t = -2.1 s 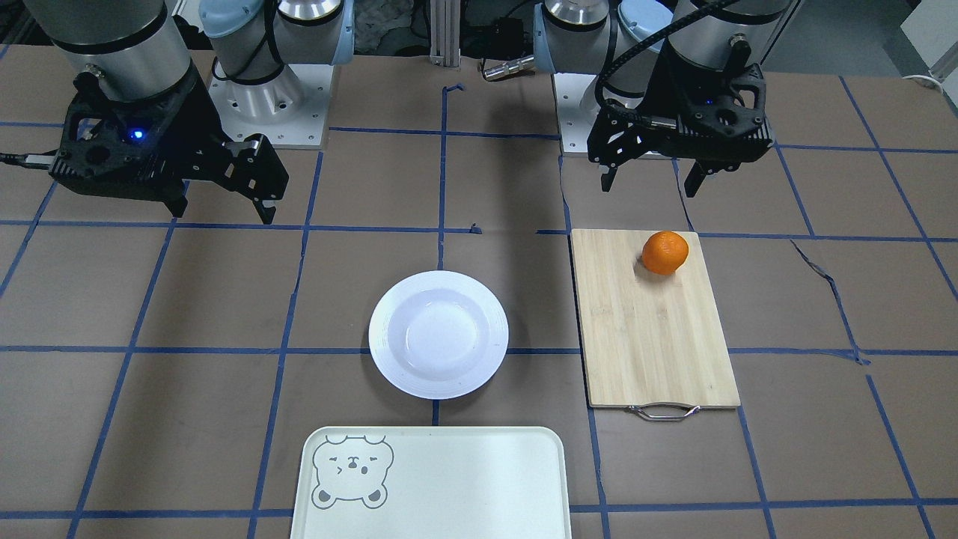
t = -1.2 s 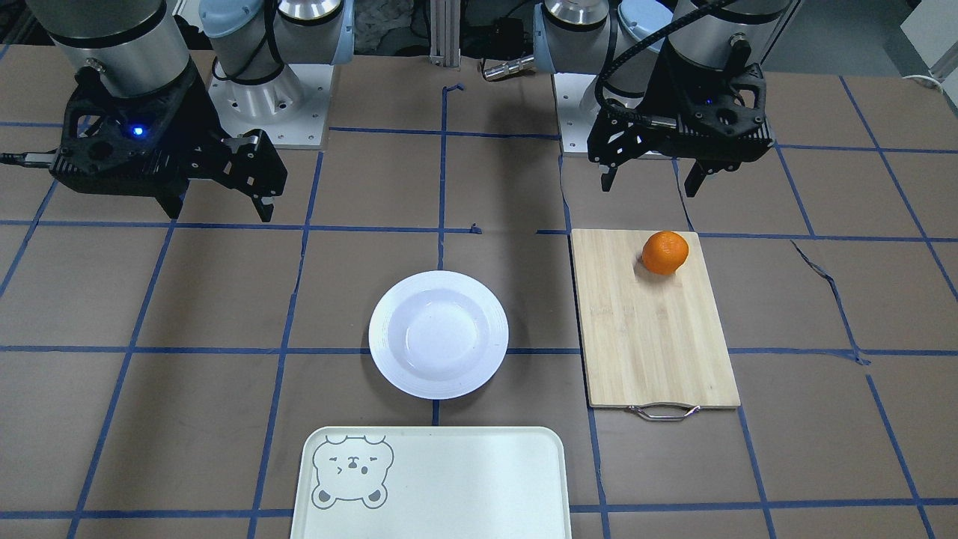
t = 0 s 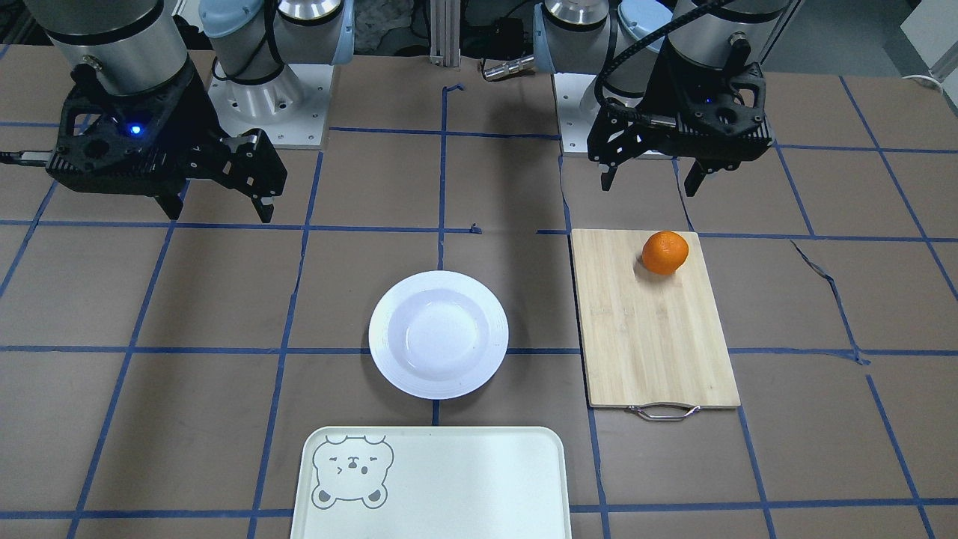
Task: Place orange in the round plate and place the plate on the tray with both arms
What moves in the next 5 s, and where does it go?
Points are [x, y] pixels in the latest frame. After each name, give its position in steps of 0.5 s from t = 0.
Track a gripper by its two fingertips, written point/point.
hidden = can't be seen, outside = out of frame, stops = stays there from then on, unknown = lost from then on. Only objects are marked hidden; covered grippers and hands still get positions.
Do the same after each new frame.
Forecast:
orange: [665, 253] [665, 253] [665, 253] [665, 253] [665, 253] [665, 253] [645, 261] [569, 294] [493, 327] [460, 333] [441, 332]
robot's left gripper: [683, 190]/[608, 186] [686, 191]/[614, 187] [708, 208]/[649, 208] [708, 219]/[655, 219] [693, 239]/[643, 238] [684, 250]/[640, 247] [686, 263]/[646, 260] [638, 299]/[597, 299] [521, 325]/[479, 325] [462, 320]/[421, 318] [477, 324]/[423, 321]

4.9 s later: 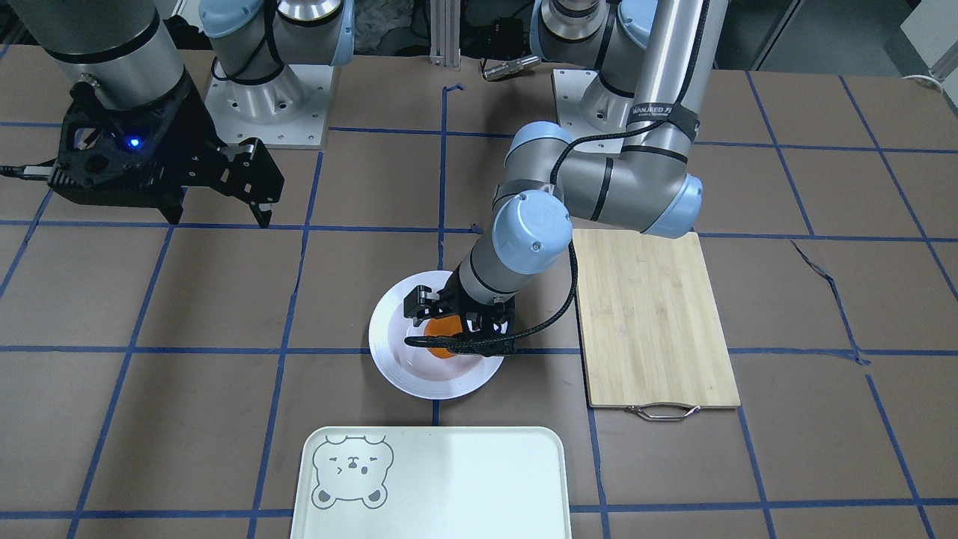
orange: [442, 332] [441, 332] [440, 332] [440, 332] [440, 332] [440, 332] [440, 332] [446, 330] [458, 325] [471, 321] [476, 323]
robot's left gripper: [472, 322]/[420, 319] [530, 299]/[469, 298] [597, 211]/[528, 213] [625, 190]/[554, 188] [641, 199]/[571, 195] [644, 197]/[573, 194] stops
robot's right gripper: [264, 221]/[182, 218] [299, 238]/[229, 242] [369, 282]/[318, 296] [400, 290]/[364, 310] [403, 301]/[370, 322] [401, 310]/[370, 326] [408, 307]/[381, 322] [414, 303]/[391, 316] [413, 307]/[399, 315] [409, 310]/[407, 311] [406, 307]/[404, 308]

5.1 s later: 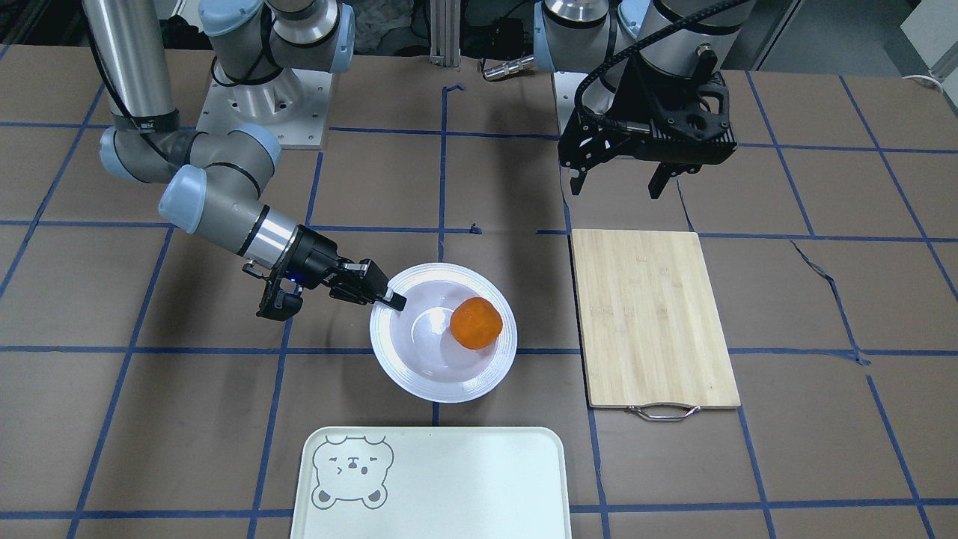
orange: [476, 323] [476, 341] [429, 494] [436, 512] [458, 495] [467, 481] [455, 472] [457, 477] stops
white round plate: [443, 332] [440, 349] [428, 459] [430, 485] [436, 488] stops
robot's right gripper: [405, 307]/[403, 308] [393, 348]/[391, 348] [380, 447]/[378, 446] [380, 475]/[378, 475] [387, 475]/[384, 475] [391, 471]/[387, 470] [384, 478]/[371, 478] [337, 484]/[296, 484] [254, 406]/[189, 396] [251, 241]/[168, 230] [252, 177]/[169, 166]

